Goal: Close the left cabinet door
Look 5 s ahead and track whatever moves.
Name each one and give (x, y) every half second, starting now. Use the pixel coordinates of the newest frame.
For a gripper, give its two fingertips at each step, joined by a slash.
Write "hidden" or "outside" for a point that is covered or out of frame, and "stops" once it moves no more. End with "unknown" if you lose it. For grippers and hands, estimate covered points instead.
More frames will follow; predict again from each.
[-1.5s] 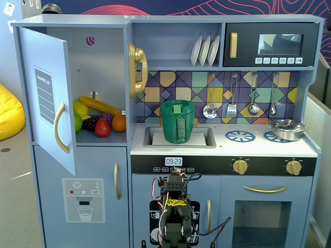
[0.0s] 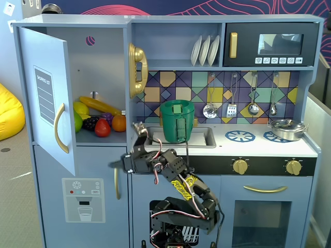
blue cabinet door with shopping list and gold handle: (48, 96) (48, 96) (48, 96) (49, 95) (56, 94) (69, 90) (75, 87) stops
gripper: (114, 167)/(114, 167) (86, 143)/(86, 143) (58, 140)/(58, 140) (38, 143)/(38, 143) (49, 134)/(48, 134) (72, 126)/(72, 126) (99, 115)/(99, 115) (98, 117)/(98, 117) (108, 136)/(108, 136) (141, 158)/(141, 158) (168, 182)/(168, 182)

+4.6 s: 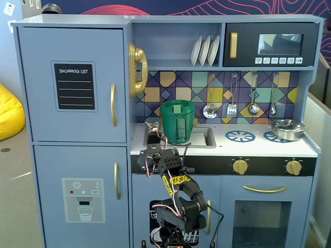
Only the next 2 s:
gripper: (147, 162)/(147, 162) (173, 188)/(173, 188) (182, 222)/(182, 222) (182, 231)/(182, 231) (182, 231)/(182, 231)

